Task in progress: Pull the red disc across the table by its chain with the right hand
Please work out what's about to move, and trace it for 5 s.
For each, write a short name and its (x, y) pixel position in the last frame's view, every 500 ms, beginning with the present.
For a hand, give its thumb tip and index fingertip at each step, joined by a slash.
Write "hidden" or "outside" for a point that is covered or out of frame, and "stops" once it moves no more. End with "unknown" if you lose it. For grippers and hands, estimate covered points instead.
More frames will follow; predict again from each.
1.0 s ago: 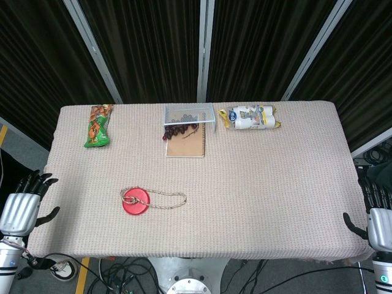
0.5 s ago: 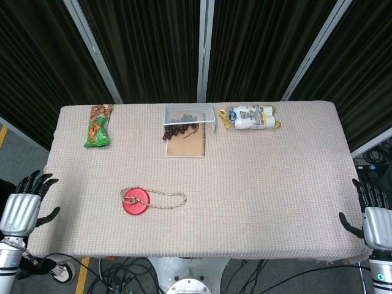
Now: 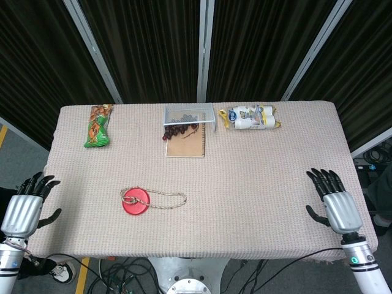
red disc: (136, 201) (136, 201) (136, 201) (136, 201) (136, 201) (137, 201) (139, 200) (176, 192) (241, 185) (279, 186) (281, 186)
braided rope chain: (152, 198) (152, 198) (152, 198) (152, 198) (153, 199) (160, 198) (173, 192) (219, 184) (292, 181) (323, 181) (306, 177)
left robot hand: (61, 209)/(60, 182) (58, 210)/(57, 182) (55, 211)/(54, 183) (54, 211)/(52, 183) (52, 211)/(51, 183) (52, 212)/(50, 184) (52, 212)/(50, 184) (53, 212)/(51, 185) stops
right robot hand: (307, 206)/(307, 171) (240, 207)/(225, 179) (203, 211)/(181, 187) (195, 216)/(172, 194) (194, 218)/(172, 196) (197, 213)/(179, 193) (209, 198)/(202, 187) (258, 185)/(255, 179) (306, 181)/(303, 177) outside (321, 180)/(319, 172)

